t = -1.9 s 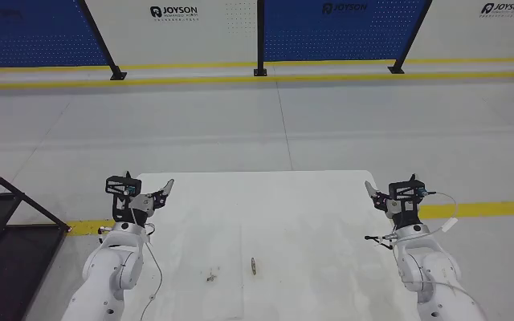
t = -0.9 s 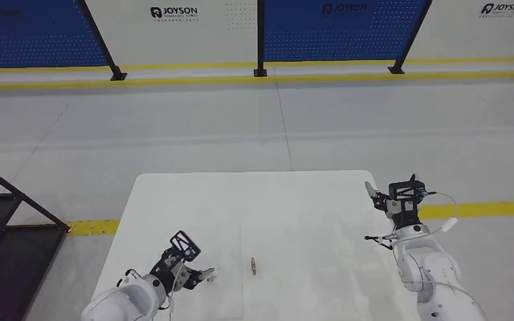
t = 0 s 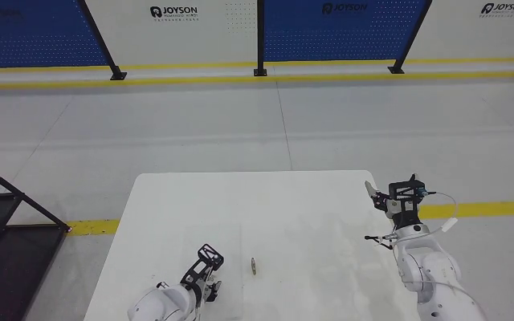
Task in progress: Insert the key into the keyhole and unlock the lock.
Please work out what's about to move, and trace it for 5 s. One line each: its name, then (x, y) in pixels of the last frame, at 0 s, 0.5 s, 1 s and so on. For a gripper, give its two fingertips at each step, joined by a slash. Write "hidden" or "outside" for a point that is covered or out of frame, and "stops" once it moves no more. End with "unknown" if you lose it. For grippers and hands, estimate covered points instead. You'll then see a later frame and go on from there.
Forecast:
small silver key: (211, 277) hidden hidden hidden hidden hidden hidden (194, 230) stops
robot's left gripper: (208, 273)/(223, 286) (209, 274)/(220, 283) (211, 276)/(216, 280) (213, 276)/(213, 276) (208, 273)/(208, 273) (206, 256)/(207, 257) (194, 229)/(195, 229) stops
robot's right gripper: (364, 183)/(415, 177) (364, 183)/(415, 177) (364, 183)/(415, 177) (364, 184)/(416, 177) (364, 183)/(415, 177) (364, 183)/(415, 177) (336, 204)/(385, 190) (266, 284)/(296, 247) (241, 290)/(270, 256) (245, 272)/(257, 260) (249, 261)/(250, 260)

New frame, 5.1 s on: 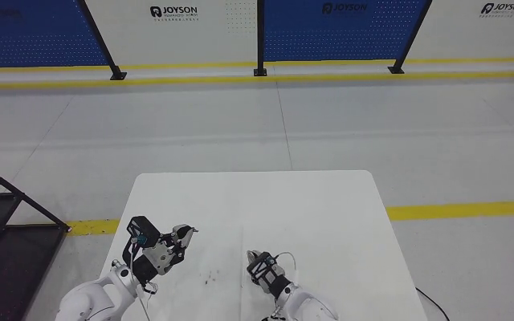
small silver key: (194, 230) (194, 230) (194, 230) (217, 238) (221, 240) (226, 242) (231, 243) (239, 240) (243, 239) stops
brass padlock: (252, 256) (274, 250) (276, 249) (256, 245) (259, 242) (262, 239) stops
robot's left gripper: (195, 229)/(195, 229) (195, 229)/(195, 229) (195, 229)/(195, 229) (215, 237)/(215, 237) (218, 237)/(218, 238) (218, 237)/(218, 237) (227, 242)/(227, 242) (233, 239)/(233, 239) (237, 238)/(237, 238) stops
robot's right gripper: (249, 256)/(250, 255) (270, 249)/(271, 248) (272, 248)/(273, 247) (252, 243)/(253, 242) (260, 234)/(260, 233) stops

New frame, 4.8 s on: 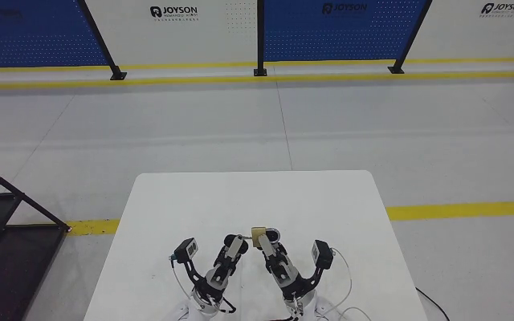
small silver key: (247, 238) (247, 237) (248, 237) (249, 238) (251, 240) (252, 242) (250, 244) (248, 246) stops
brass padlock: (265, 237) (263, 235) (264, 235) (265, 235) (266, 237) (266, 239) (264, 240) (262, 241) (259, 242) (257, 243) (255, 244)
robot's left gripper: (240, 236)/(240, 237) (241, 236)/(241, 236) (243, 234)/(241, 240) (238, 233)/(236, 240) (239, 240)/(238, 246) (241, 245)/(240, 248) (240, 243)/(239, 251) (241, 245)/(241, 249) (240, 247)/(240, 248) stops
robot's right gripper: (260, 234)/(260, 233) (259, 233)/(259, 232) (258, 233)/(258, 232) (260, 233)/(260, 232) (264, 234)/(264, 233) (261, 238)/(261, 237) (260, 238)/(261, 237) (257, 240)/(257, 239) (254, 241)/(255, 240) (251, 243)/(251, 242) (250, 243)/(251, 243)

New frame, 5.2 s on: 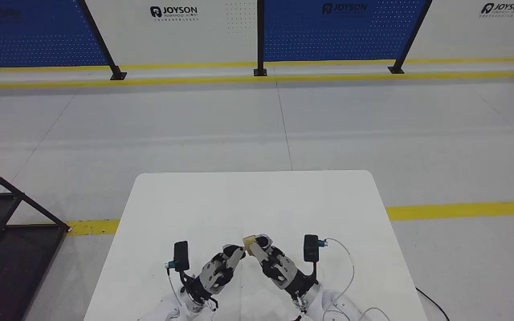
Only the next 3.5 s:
small silver key: (247, 248) (246, 248) (245, 247) (237, 257) (229, 266) (223, 273) (225, 271) (226, 268)
brass padlock: (255, 244) (255, 245) (255, 244) (246, 252) (236, 259) (229, 265) (232, 263) (234, 262)
robot's left gripper: (242, 248)/(242, 248) (241, 249)/(241, 249) (240, 248)/(241, 249) (237, 245)/(243, 251) (190, 235)/(198, 270) (155, 237)/(161, 268) stops
robot's right gripper: (250, 244)/(250, 243) (250, 244)/(250, 243) (249, 244)/(249, 243) (251, 241)/(251, 241) (245, 240)/(246, 240) (221, 267)/(222, 267) (209, 275)/(233, 256) (213, 280)/(244, 250)

